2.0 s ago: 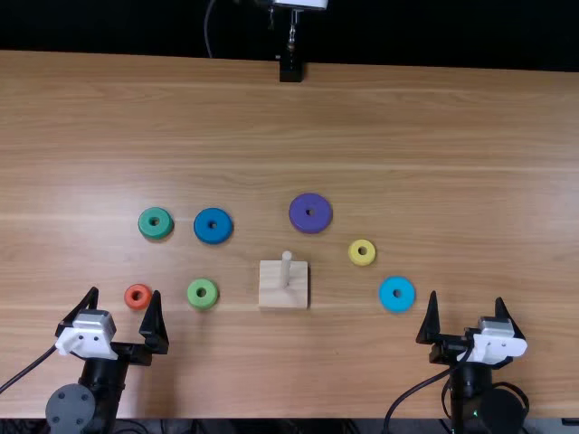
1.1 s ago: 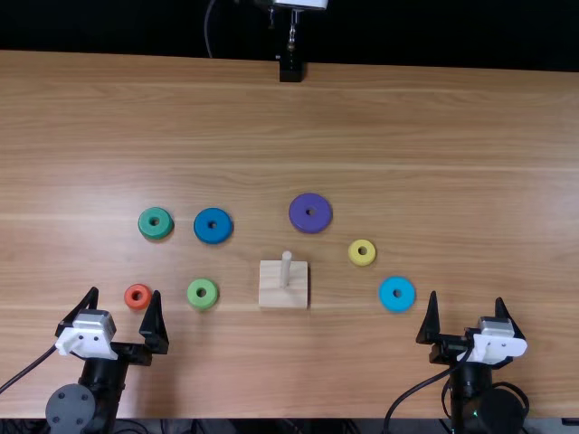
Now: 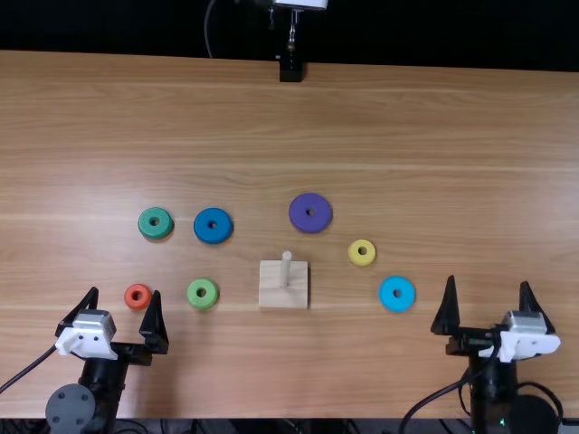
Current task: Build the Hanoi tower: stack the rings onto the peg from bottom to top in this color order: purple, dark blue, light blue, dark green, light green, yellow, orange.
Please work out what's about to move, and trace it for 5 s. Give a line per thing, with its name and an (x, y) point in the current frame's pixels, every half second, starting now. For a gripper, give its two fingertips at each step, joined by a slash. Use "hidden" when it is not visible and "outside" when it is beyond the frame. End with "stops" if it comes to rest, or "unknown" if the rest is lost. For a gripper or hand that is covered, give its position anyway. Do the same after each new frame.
purple ring: (310, 212) (310, 212) (310, 212) (310, 212) (310, 212) (310, 212) (310, 212) (313, 209) (326, 190) (302, 205) (288, 224)
robot's right gripper: (451, 274)/(521, 278) (389, 210)/(456, 195) (298, 178)/(352, 149) (283, 192)/(330, 172) (285, 209)/(331, 190) (286, 215)/(330, 197) (289, 216)/(328, 200) (290, 212)/(328, 198) (299, 197)/(343, 180) (278, 217)/(323, 193) (265, 242)/(308, 212)

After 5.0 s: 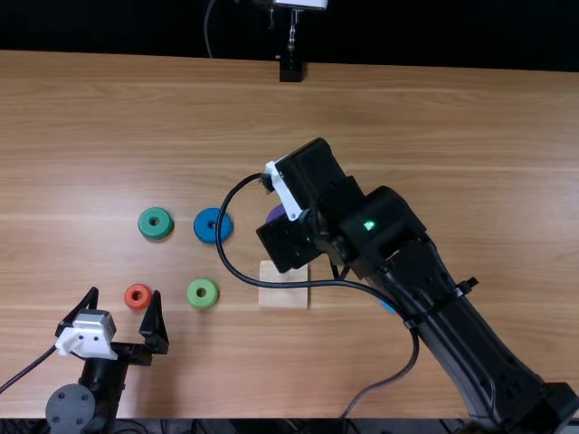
purple ring: (288, 224) (282, 238) (282, 250) hidden (283, 281) stops
robot's right gripper: (265, 242)/(308, 212) (257, 261)/(298, 229) (260, 271)/(301, 240) (259, 272)/(302, 239) (254, 224)/(304, 193) (395, 113)/(471, 108) (461, 251)/(527, 263) (437, 290)/(498, 297) stops

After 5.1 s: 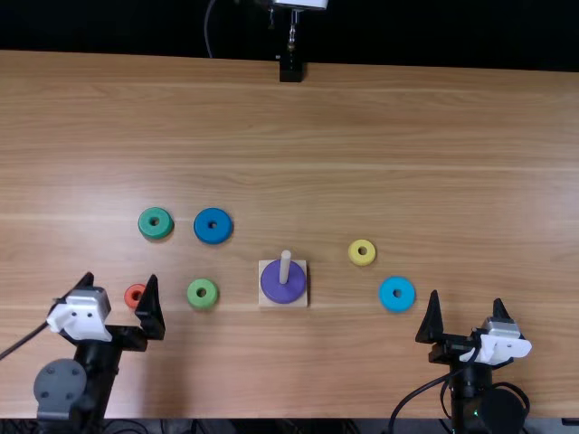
robot's left gripper: (94, 272)/(154, 274) (101, 227)/(167, 237) (99, 230)/(167, 246) (111, 206)/(176, 222) (140, 176)/(198, 193) (185, 196)/(234, 216) (189, 205)/(237, 224) (190, 209)/(237, 228) (190, 215)/(235, 233) (199, 221)/(232, 236) (201, 209)/(239, 224)

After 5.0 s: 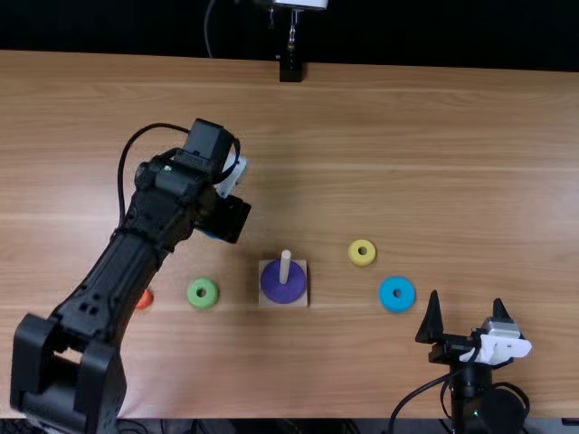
dark blue ring: (217, 220) (241, 235) (262, 241) (275, 252) (281, 254) (283, 255) (285, 264) (284, 275) stops
robot's left gripper: (201, 209)/(239, 224) (222, 225)/(264, 240) (242, 230)/(286, 245) (255, 241)/(299, 256) (260, 244)/(304, 258) (263, 246)/(307, 260) (267, 247)/(311, 261) (260, 222)/(313, 232) (118, 164)/(179, 159) (99, 265)/(163, 278) (88, 285)/(151, 292)

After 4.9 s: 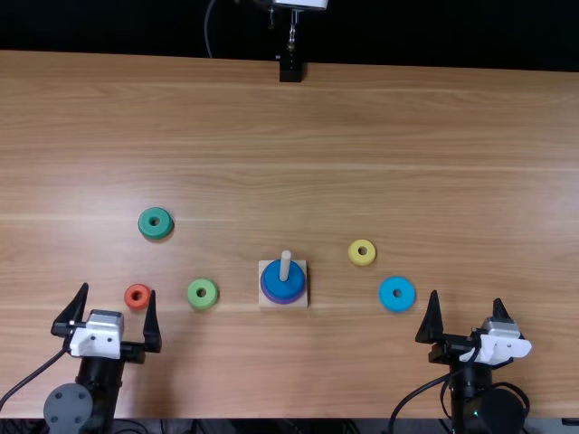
robot's right gripper: (435, 290)/(496, 297) (435, 290)/(496, 297) (435, 290)/(496, 297) (435, 290)/(496, 297) (447, 279)/(511, 286) (454, 227)/(522, 233) (397, 231)/(456, 227) (384, 289)/(437, 282) (376, 274)/(428, 267) (372, 276)/(422, 269) (370, 284)/(419, 278)

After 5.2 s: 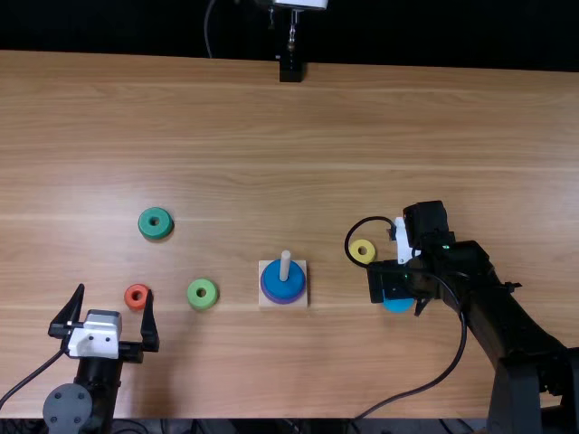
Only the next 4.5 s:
light blue ring: (396, 294) (396, 294) (397, 294) (398, 295) hidden hidden hidden hidden hidden (283, 267)
robot's right gripper: (370, 285)/(420, 278) (370, 293)/(420, 287) (377, 294)/(413, 289) (377, 296)/(411, 290) (350, 274)/(387, 260) (298, 249)/(334, 228) (278, 256)/(313, 232) (272, 260)/(306, 235) (267, 263)/(300, 237) (265, 264)/(297, 239)

